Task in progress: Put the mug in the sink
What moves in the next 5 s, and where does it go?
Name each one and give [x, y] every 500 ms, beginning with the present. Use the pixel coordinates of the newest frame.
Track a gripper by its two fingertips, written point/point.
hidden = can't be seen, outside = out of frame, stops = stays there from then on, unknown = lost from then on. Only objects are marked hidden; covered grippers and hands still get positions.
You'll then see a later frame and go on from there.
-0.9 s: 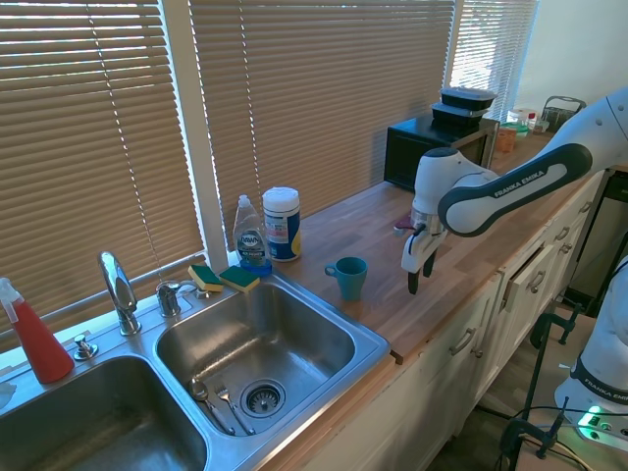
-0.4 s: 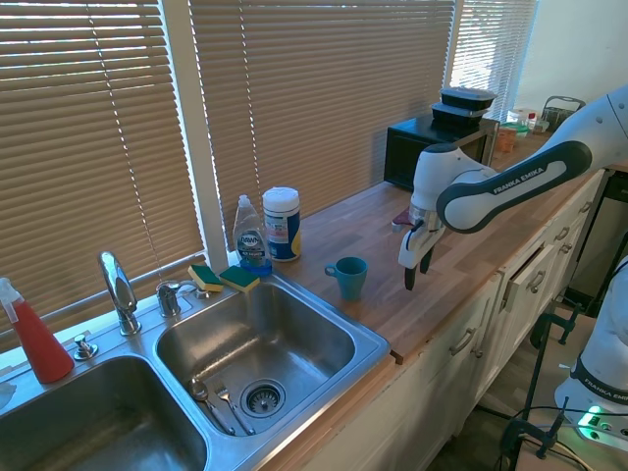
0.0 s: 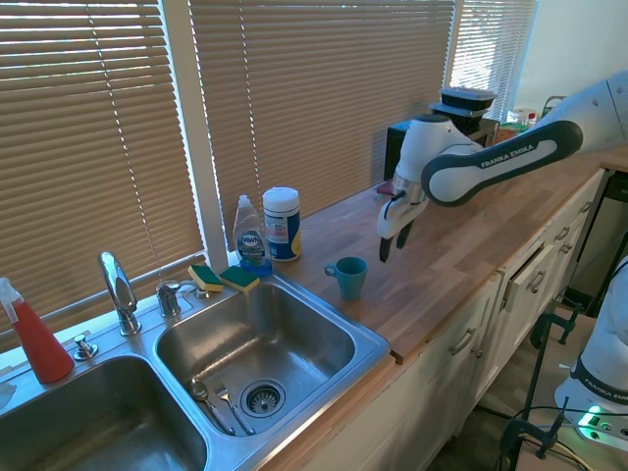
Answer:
teal mug: [349, 278] [349, 278] [349, 278] [349, 278] [349, 278] [335, 281] [320, 284] [299, 298] [265, 337] [265, 355] [266, 363]
gripper: [401, 247]/[385, 260] [370, 249]/[352, 261] [363, 268]/[345, 281] [362, 273]/[346, 284] [359, 277]/[350, 283] [353, 281]/[352, 281] [342, 278]/[342, 278] [300, 298]/[299, 299] [271, 334]/[271, 335] [275, 355]/[274, 355] [275, 363]/[275, 363]

